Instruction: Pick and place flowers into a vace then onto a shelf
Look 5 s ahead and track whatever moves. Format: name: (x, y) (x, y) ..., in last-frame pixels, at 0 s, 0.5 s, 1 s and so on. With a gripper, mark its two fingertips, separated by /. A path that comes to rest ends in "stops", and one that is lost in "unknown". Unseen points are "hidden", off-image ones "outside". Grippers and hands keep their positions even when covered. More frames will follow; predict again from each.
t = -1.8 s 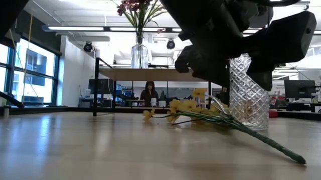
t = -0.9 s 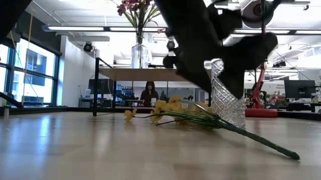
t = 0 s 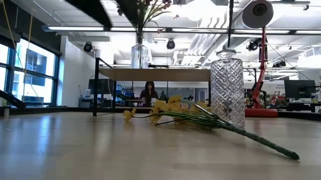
blue flower bunch: (230, 22) (230, 28) (227, 42) (225, 41) (223, 38) (221, 35) stops
robot's left gripper: (110, 29)/(137, 25) (99, 28)/(127, 21) (100, 27)/(128, 20) (100, 27)/(128, 20) (102, 26)/(129, 19) (103, 25)/(131, 19) (115, 32)/(142, 27) (109, 38)/(136, 33) (106, 41)/(134, 35) (117, 42)/(148, 10) (128, 8)/outside
robot's right gripper: outside outside (216, 6)/(216, 6) (215, 27)/(216, 27) (216, 28)/(220, 30) (237, 6)/(238, 10) outside/(283, 4) outside/(305, 3) outside outside outside

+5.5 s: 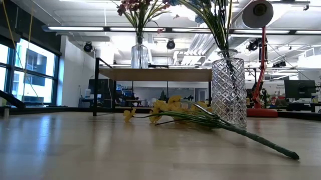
yellow flower bunch: (201, 119) (201, 119) (193, 122) (166, 120) (151, 110) hidden hidden hidden hidden (265, 2) hidden
robot's left gripper: (208, 11)/outside (203, 103)/(253, 78) (189, 136)/(233, 125) (152, 141)/(171, 142) (123, 142)/(128, 142) outside outside outside outside outside outside

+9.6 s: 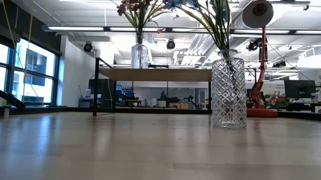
yellow flower bunch: hidden hidden hidden hidden hidden hidden hidden (258, 10) hidden hidden (303, 13)

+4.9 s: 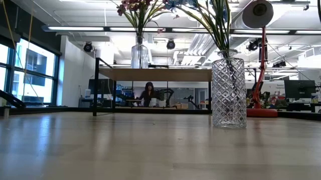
diamond-patterned glass vase: (229, 89) (229, 89) (229, 89) (230, 89) (235, 89) (238, 89) (240, 89) (242, 89) (243, 89) stops
yellow flower bunch: (319, 11) (254, 20) (248, 22) (240, 23) (241, 29) (242, 32) (242, 34) (243, 36) (244, 37) (245, 38) (246, 39)
blue flower bunch: (219, 35) (219, 35) (219, 35) (220, 35) (225, 34) (227, 34) (228, 34) (229, 34) (231, 34) (233, 34) (234, 34)
robot's left gripper: outside outside outside outside outside outside outside outside outside (227, 30)/(251, 22) (215, 68)/(249, 68)
robot's right gripper: outside outside outside outside outside (225, 28)/(225, 28) (225, 28)/(226, 32) (241, 17)/(240, 26) (254, 17)/(251, 26) (276, 23)/(269, 33) (319, 30)/(305, 43)

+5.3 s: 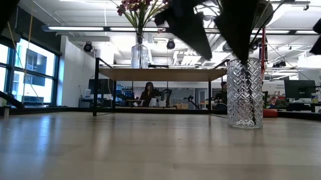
robot's left gripper: (208, 60)/(242, 62) (189, 30)/(227, 21) outside outside outside outside outside outside outside (102, 18)/(95, 9) outside
robot's right gripper: outside/(316, 53) outside outside outside outside outside outside outside outside outside outside

